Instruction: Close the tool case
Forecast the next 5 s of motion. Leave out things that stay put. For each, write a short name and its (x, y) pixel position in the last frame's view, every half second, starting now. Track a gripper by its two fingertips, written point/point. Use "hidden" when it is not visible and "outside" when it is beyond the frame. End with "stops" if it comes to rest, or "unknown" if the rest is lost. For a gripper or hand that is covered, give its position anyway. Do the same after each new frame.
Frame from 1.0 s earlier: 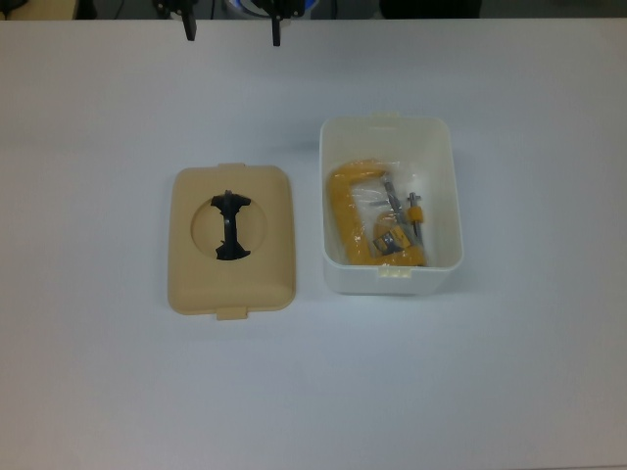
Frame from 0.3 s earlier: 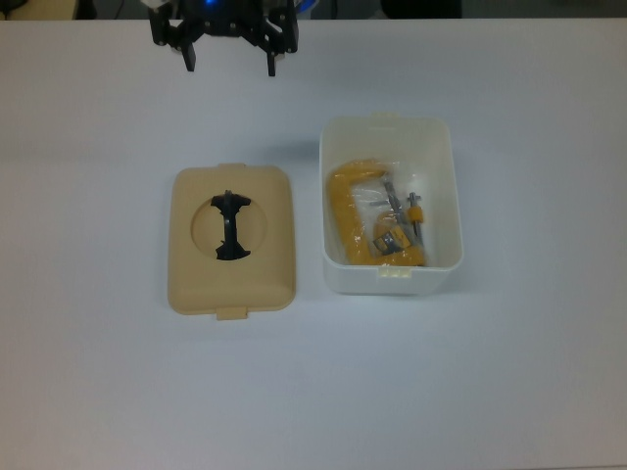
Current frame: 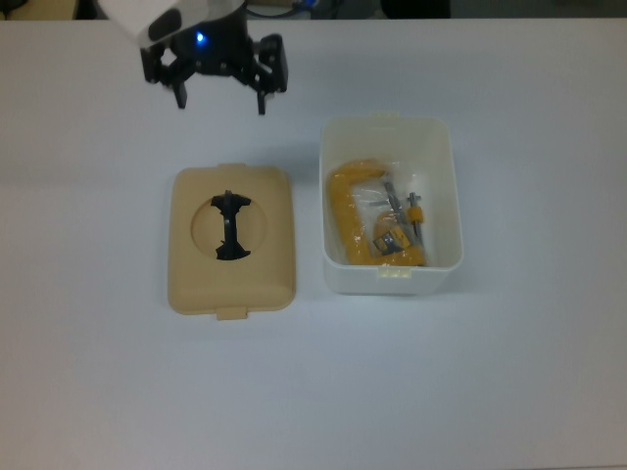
tan lid with black handle: (231, 239) (231, 239) (231, 239) (231, 239) (231, 239) (231, 239) (234, 240) (233, 242) (208, 217) (207, 158) (283, 140)
gripper: (189, 100)/(262, 106) (181, 157)/(249, 160) (191, 181)/(254, 182) (195, 193)/(257, 194) (200, 206)/(259, 206) (211, 213)/(252, 212) (225, 215)/(241, 215) (229, 220)/(236, 220) (195, 199)/(202, 198) (186, 111)/(194, 110) (280, 100)/(288, 100)

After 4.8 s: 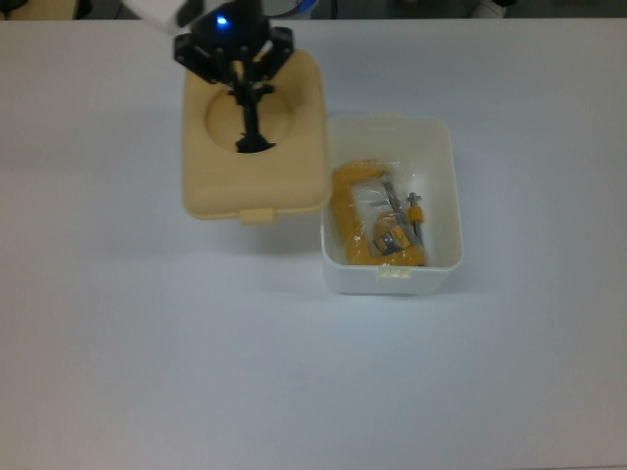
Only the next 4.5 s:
tan lid with black handle: (255, 135) (334, 148) (383, 164) (388, 180) (389, 187) stops
gripper: (245, 101)/(253, 100) (338, 107)/(346, 107) (391, 122)/(399, 123) (395, 153)/(403, 154) (385, 159)/(411, 160) (360, 146)/(425, 150) (245, 54)/(320, 61) (184, 7)/(260, 19) (188, 11)/(263, 23) (190, 12)/(266, 23)

